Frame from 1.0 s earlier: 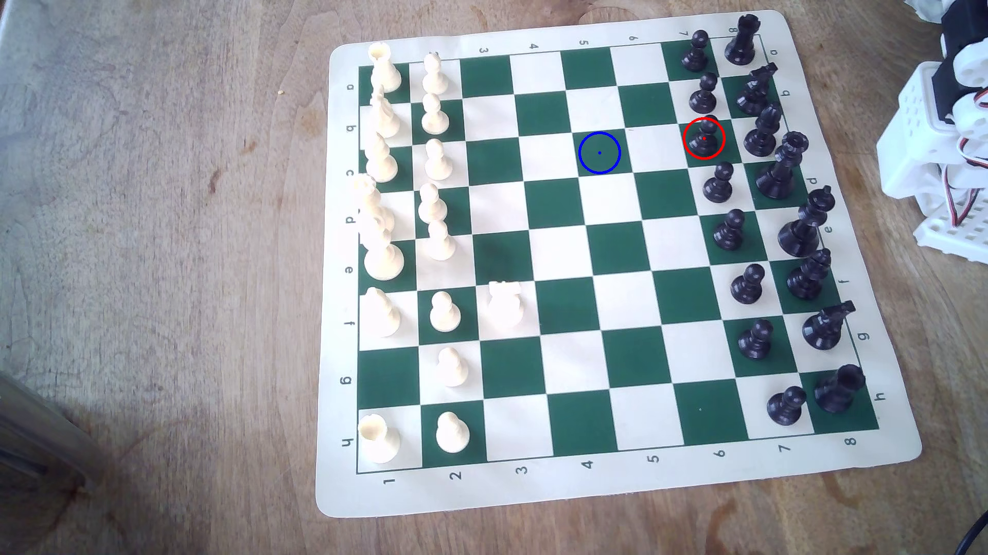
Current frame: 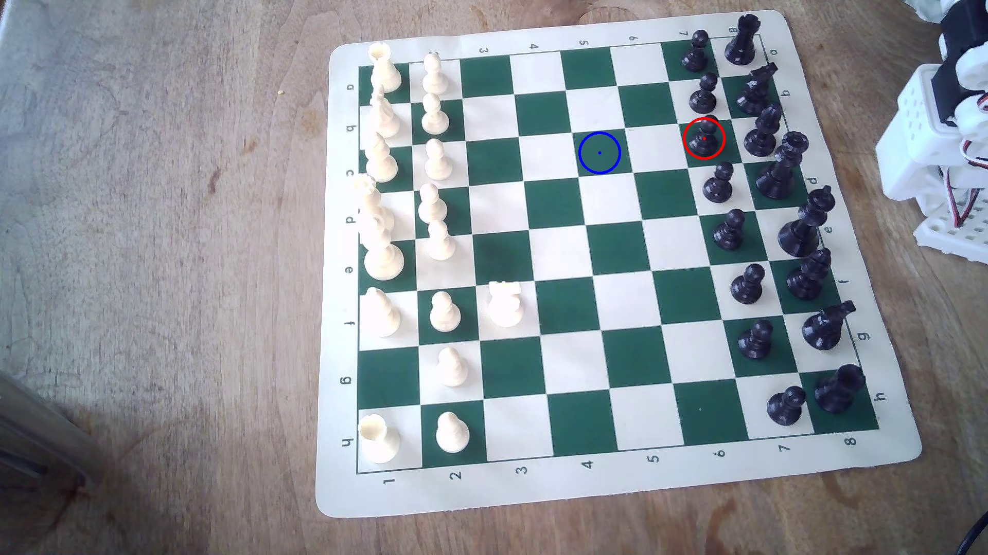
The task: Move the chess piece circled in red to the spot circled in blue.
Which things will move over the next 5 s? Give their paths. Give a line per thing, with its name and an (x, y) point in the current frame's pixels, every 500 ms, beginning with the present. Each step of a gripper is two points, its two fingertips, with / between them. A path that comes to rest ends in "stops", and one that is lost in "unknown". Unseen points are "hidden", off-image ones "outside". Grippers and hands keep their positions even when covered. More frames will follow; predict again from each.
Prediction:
black pawn: (704, 137) (704, 137) (704, 137) (704, 137) (704, 137) (704, 137) (704, 137) (704, 137) (705, 135) (701, 129) (666, 123)
gripper: outside outside (698, 32)/(699, 36) (740, 74)/(741, 87) (732, 101)/(732, 126) (718, 108)/(716, 136) (714, 117)/(711, 142) (705, 123)/(701, 148) (700, 117)/(699, 125) (707, 113)/(706, 119) (664, 109)/(663, 116)

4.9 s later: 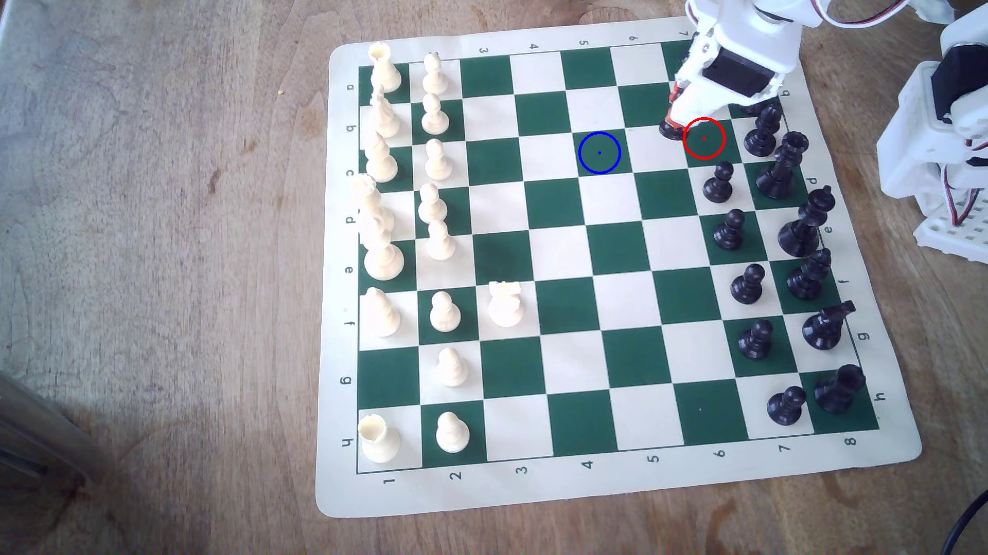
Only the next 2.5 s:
black pawn: (676, 122) (625, 128) (607, 142) (605, 146) stops
gripper: (672, 109)/(671, 117) (620, 116)/(619, 123) (602, 128)/(601, 135) (606, 133)/(605, 140) (598, 136)/(597, 143) (597, 138)/(593, 179)

